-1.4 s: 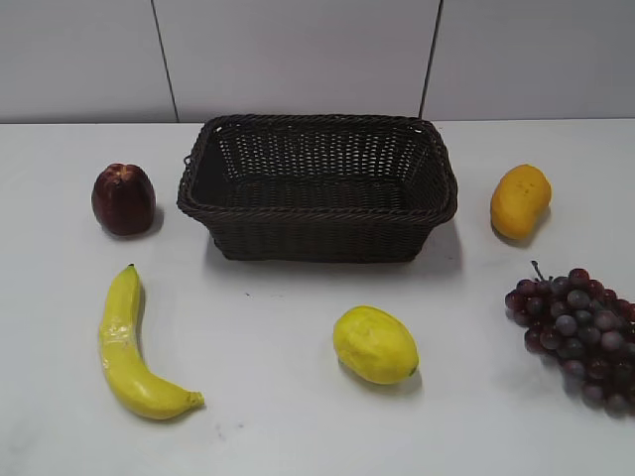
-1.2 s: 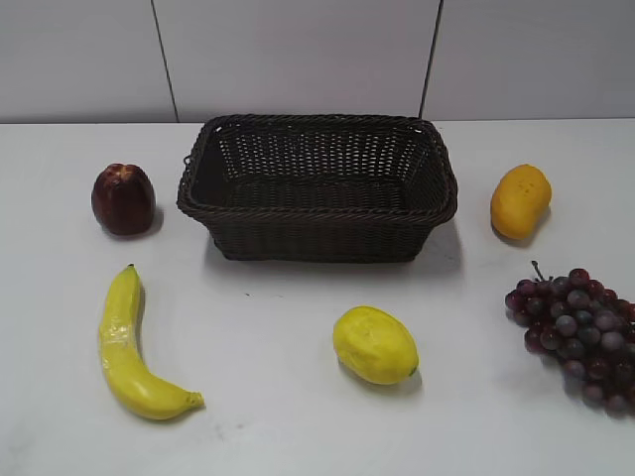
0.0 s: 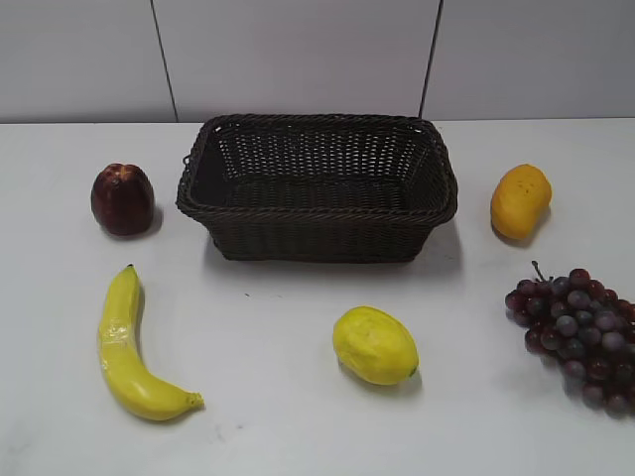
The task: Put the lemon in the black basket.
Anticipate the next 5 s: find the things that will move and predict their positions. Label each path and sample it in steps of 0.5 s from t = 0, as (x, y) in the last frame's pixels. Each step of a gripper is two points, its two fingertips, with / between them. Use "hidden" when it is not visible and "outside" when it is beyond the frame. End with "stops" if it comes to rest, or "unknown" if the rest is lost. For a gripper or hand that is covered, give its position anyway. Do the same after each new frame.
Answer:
yellow lemon: (375, 345) (375, 345) (375, 345) (375, 345) (375, 345) (375, 345) (373, 346) (366, 313) (355, 265) (339, 216) (314, 165)
robot's right gripper: outside outside outside outside (558, 227)/(606, 189) (417, 311)/(453, 258) (358, 376)/(391, 323) (359, 380)/(386, 331) (363, 368)/(390, 323) (282, 149)/(319, 108) (290, 162)/(322, 133)

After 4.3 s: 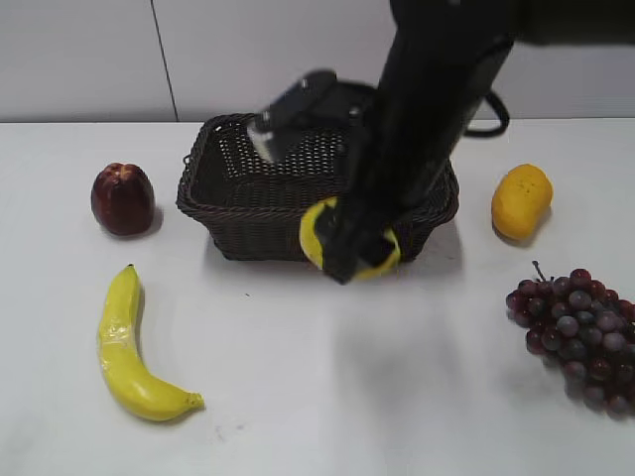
yellow lemon: (349, 238) (325, 187) (303, 148) (295, 160) (289, 167) (283, 173) stops
robot's right gripper: (331, 269)/(363, 226) (268, 135)/(304, 102) (290, 171)/(320, 145) (293, 189)/(327, 157) (311, 126)/(359, 102) (413, 55)/(469, 46) (633, 101)/outside outside outside outside outside

